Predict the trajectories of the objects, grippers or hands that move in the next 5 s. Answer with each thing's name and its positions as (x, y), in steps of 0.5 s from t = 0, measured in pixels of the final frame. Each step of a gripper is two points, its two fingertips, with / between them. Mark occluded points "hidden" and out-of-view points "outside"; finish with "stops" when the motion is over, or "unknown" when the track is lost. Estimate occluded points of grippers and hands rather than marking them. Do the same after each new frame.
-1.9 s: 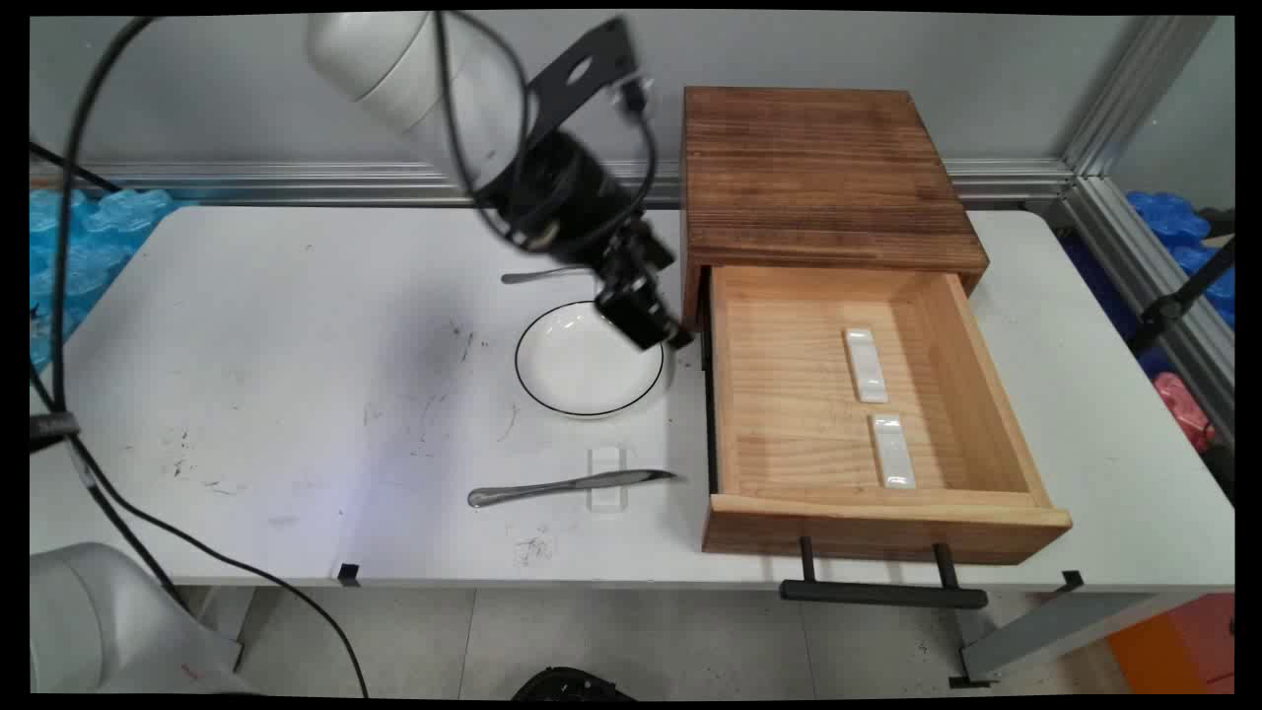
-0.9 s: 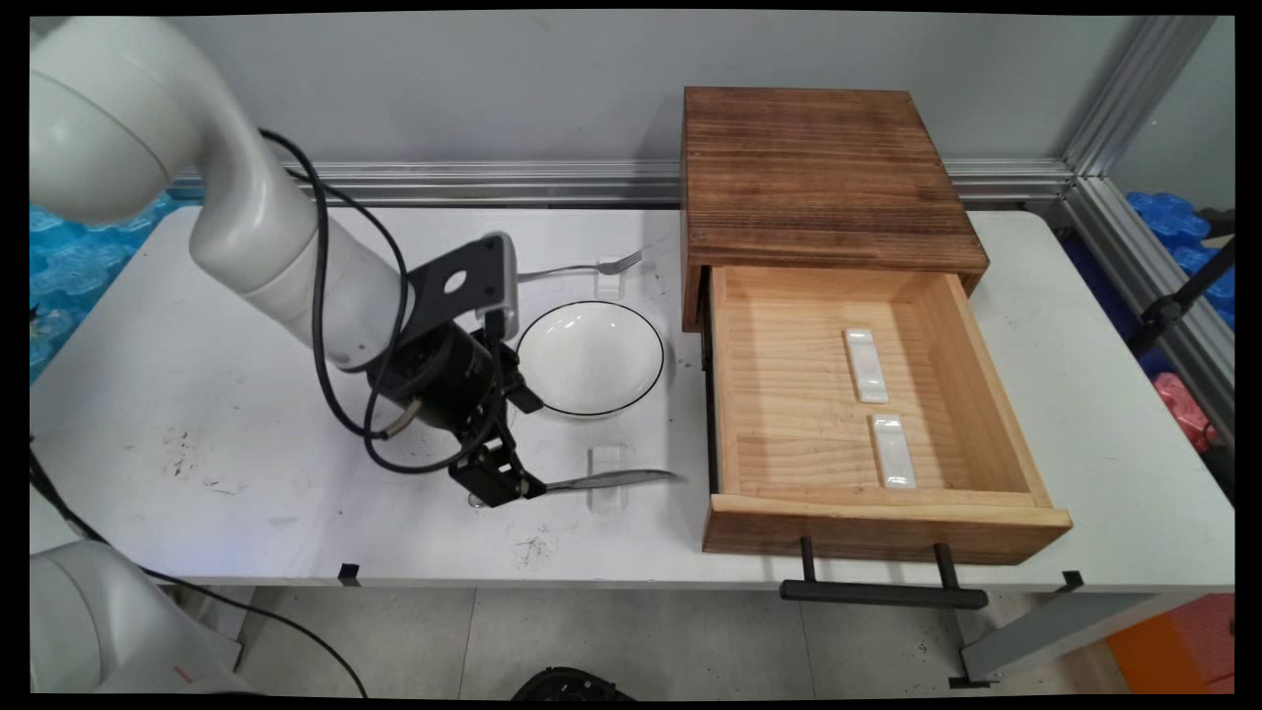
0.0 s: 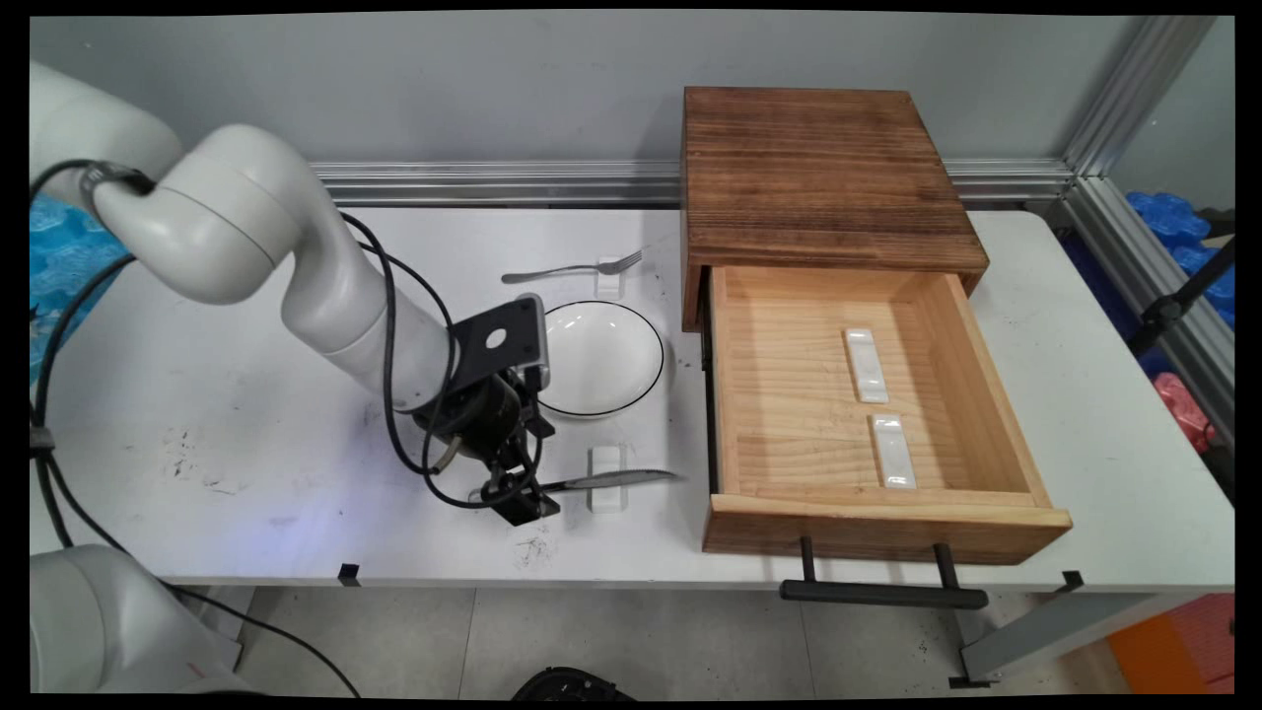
silver table knife: (574, 483) (574, 483) (574, 483) (574, 483) (574, 483) (572, 480) (560, 472) (557, 453) (578, 410) (640, 363) (718, 337)
black robot gripper: (554, 509)/(550, 430) (560, 518)/(556, 441) (565, 519)/(559, 444) (568, 511)/(565, 457) (571, 497)/(568, 475) (570, 491)/(566, 474) (560, 486)/(556, 466) (557, 465)/(553, 445) (576, 422)/(572, 402) (636, 377)/(632, 357) (711, 351)/(706, 331)

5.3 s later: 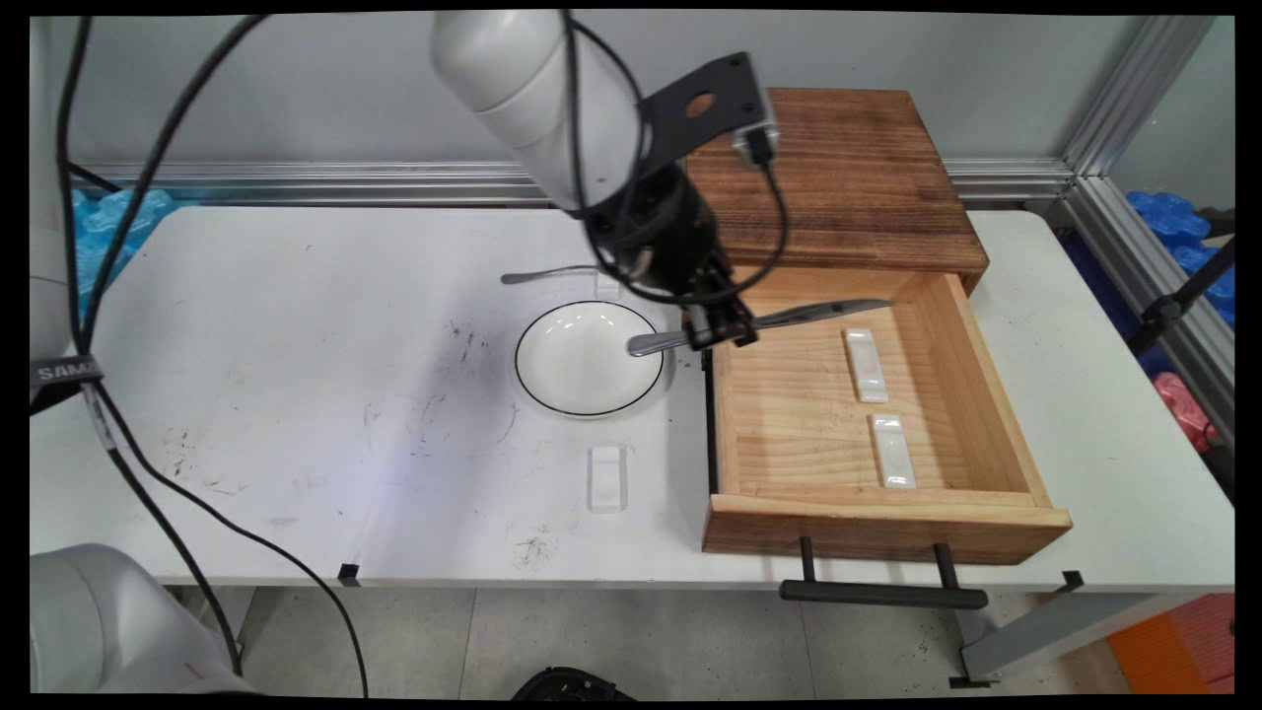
silver table knife: (759, 323) (799, 342) (839, 362) (872, 382) (872, 406) (870, 424) (866, 432) (865, 442) (864, 447) (861, 452) (858, 460)
black robot gripper: (751, 337)/(745, 318) (791, 356)/(786, 337) (832, 374)/(827, 356) (864, 394)/(860, 376) (864, 419)/(860, 400) (862, 438)/(858, 419) (856, 446)/(854, 426) (855, 455)/(853, 435) (857, 459)/(854, 440) (861, 465)/(855, 437) (866, 475)/(858, 430)

